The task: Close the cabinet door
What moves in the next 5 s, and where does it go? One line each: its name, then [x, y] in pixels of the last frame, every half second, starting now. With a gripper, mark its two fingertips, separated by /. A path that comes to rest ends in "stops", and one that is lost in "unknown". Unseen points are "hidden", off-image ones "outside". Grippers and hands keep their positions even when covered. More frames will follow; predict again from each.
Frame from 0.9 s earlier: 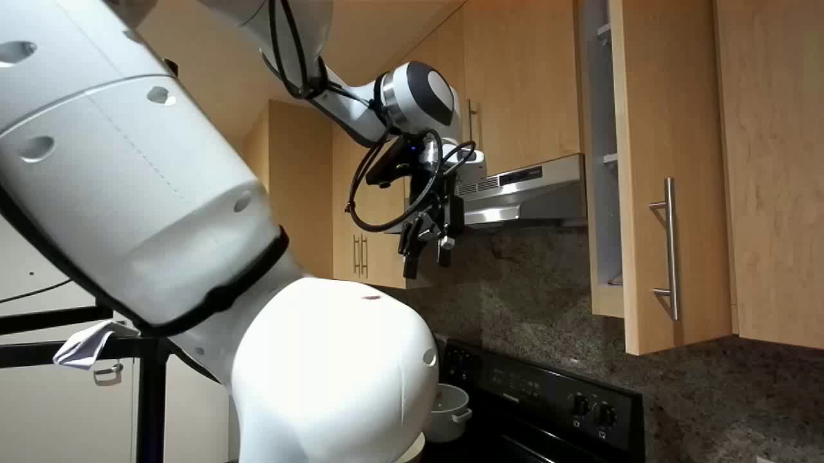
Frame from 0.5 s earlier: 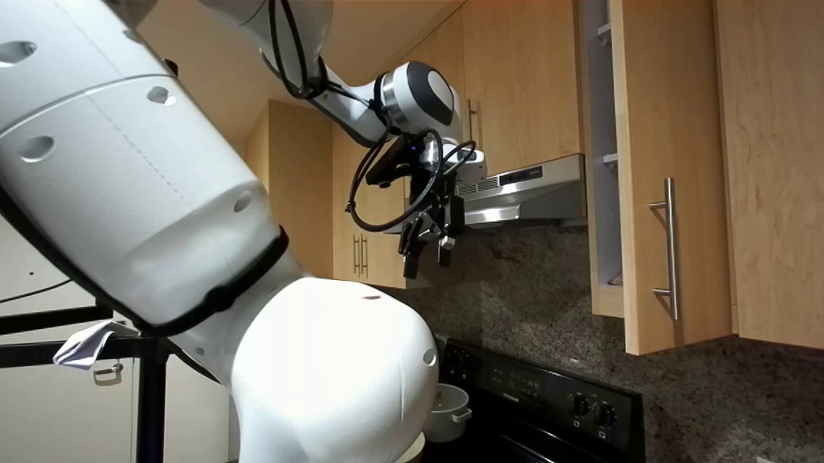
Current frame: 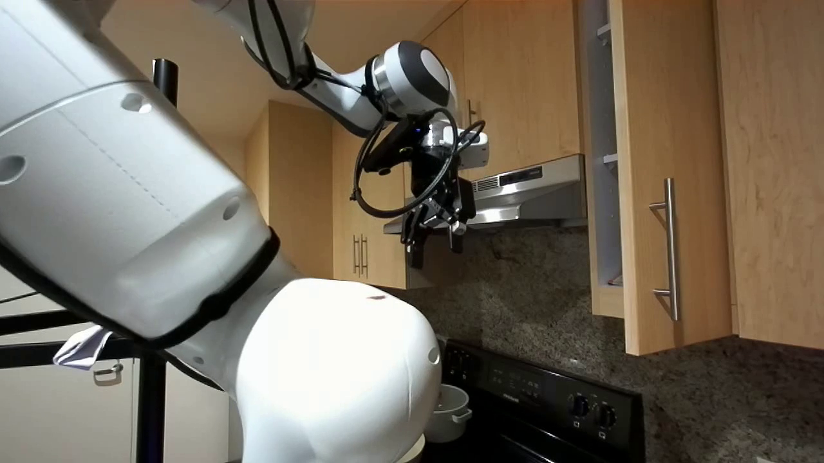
gripper: [455, 252]/[420, 268] [509, 214]/[456, 242] [592, 173]/[531, 202] [599, 172]/[539, 201] [663, 147]/[601, 165] [718, 157]/[654, 169] [736, 167]/[676, 171] [731, 170]/[680, 171] [737, 166]/[690, 167] [718, 168]/[677, 169] [695, 169]/[657, 170]

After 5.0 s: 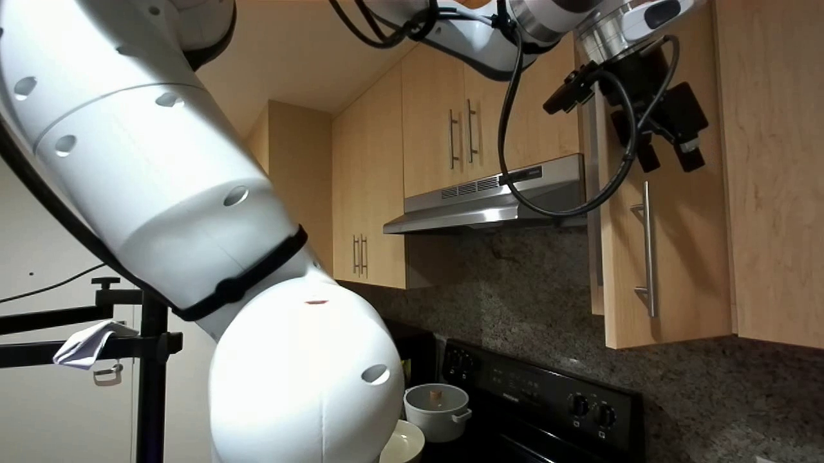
wooden cabinet door with metal handle: [662, 172] [648, 171] [644, 169] [645, 167] [646, 167] stops
gripper: [695, 169]/[657, 170] [641, 158]/[609, 161] [614, 168]/[588, 169] [602, 164]/[577, 166] [601, 163]/[578, 165] [595, 159]/[572, 161] [589, 160]/[568, 163] [577, 175]/[554, 181] [557, 216]/[530, 224] [552, 254]/[514, 261] [548, 273]/[504, 280]

